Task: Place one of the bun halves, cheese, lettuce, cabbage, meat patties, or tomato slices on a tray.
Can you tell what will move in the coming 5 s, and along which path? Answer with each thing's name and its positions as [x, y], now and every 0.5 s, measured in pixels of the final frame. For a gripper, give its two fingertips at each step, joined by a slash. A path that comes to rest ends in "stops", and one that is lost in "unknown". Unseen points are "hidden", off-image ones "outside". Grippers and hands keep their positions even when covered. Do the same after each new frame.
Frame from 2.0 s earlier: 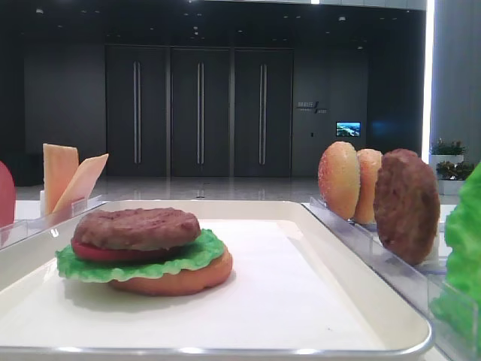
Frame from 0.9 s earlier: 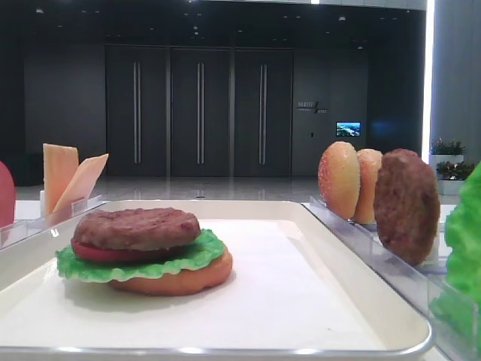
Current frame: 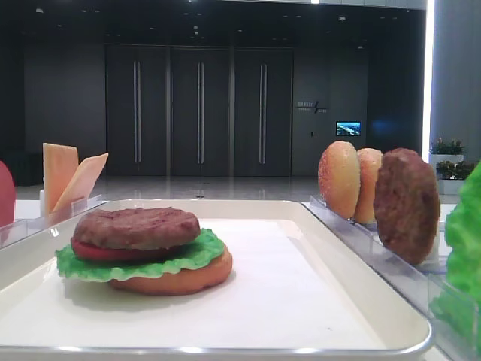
orange cheese slice: [80, 188] [80, 188] [80, 188] [80, 188] [80, 188] [80, 188] [78, 188] [95, 169] [113, 108] [125, 122] [140, 125]
black robot gripper: outside [0, 92]/[16, 90] [35, 92]/[77, 90] [51, 97]/[93, 95] [61, 129]/[102, 128] [70, 157]/[108, 154] [80, 171]/[93, 172] [98, 147]/[104, 150] [108, 89]/[116, 90] [119, 100]/[129, 101] [131, 102]/[142, 101]

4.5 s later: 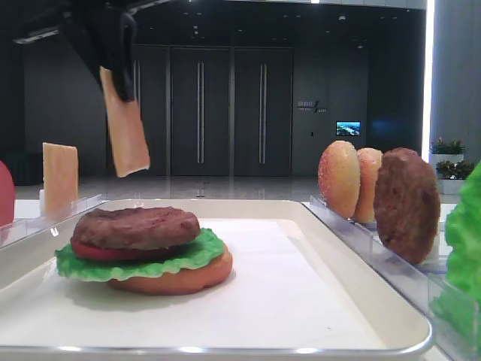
orange cheese slice: [125, 122] [140, 125] [155, 128] [165, 135] [153, 157] [148, 182] [137, 186] [125, 197] [119, 214] stops
black robot gripper: [119, 100]/[129, 101] [131, 102]/[141, 101] [143, 104]/[154, 100] [150, 109]/[162, 104] [136, 130]/[151, 124] [127, 157]/[143, 152] [108, 177]/[142, 161] [65, 167]/[129, 133] [23, 131]/[101, 92] outside outside

